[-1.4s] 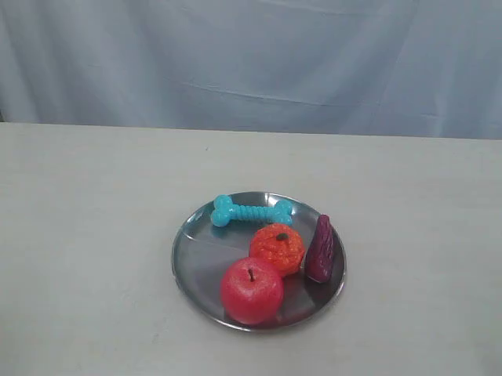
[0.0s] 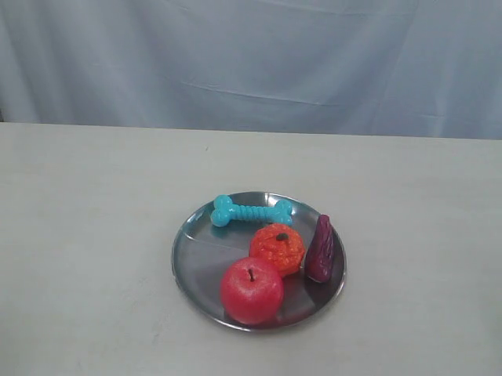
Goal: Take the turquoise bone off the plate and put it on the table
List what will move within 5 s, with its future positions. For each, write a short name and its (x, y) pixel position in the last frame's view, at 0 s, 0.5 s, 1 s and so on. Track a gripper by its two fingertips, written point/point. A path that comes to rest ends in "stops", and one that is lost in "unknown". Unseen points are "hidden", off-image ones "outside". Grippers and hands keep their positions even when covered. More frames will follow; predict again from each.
robot's right gripper: outside outside (477, 170)/(477, 170) (324, 127)/(324, 127) (246, 159)/(246, 159) (243, 192)/(246, 181) (244, 216)/(251, 184) (243, 231)/(250, 200) (243, 233)/(250, 201) stops

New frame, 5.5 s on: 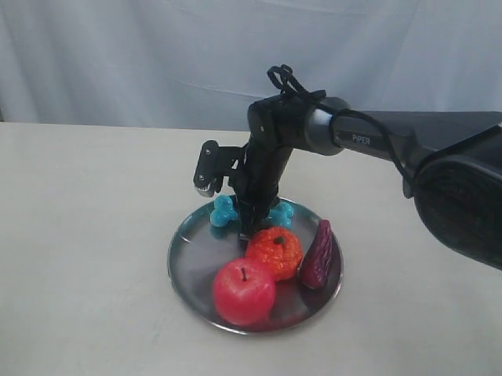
turquoise toy bone: (252, 214) (251, 178) (345, 98) (434, 136) (442, 224) (411, 256) (387, 264) (382, 268) stops
robot's right gripper: (244, 223)/(247, 208) (244, 184)/(249, 168) (303, 95)/(319, 83) (443, 106)/(468, 100) (428, 228)/(452, 226) (391, 249)/(412, 248) (380, 258)/(400, 257) (373, 261)/(392, 260) (366, 266)/(385, 263) (348, 223)/(394, 219) (420, 158)/(451, 157)

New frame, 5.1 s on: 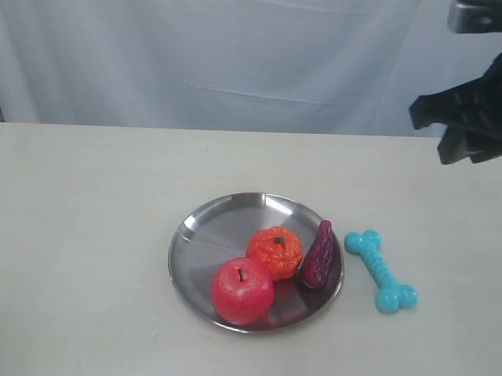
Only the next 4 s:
robot's right gripper: (445, 154)/(476, 153) outside outside outside outside outside outside stops

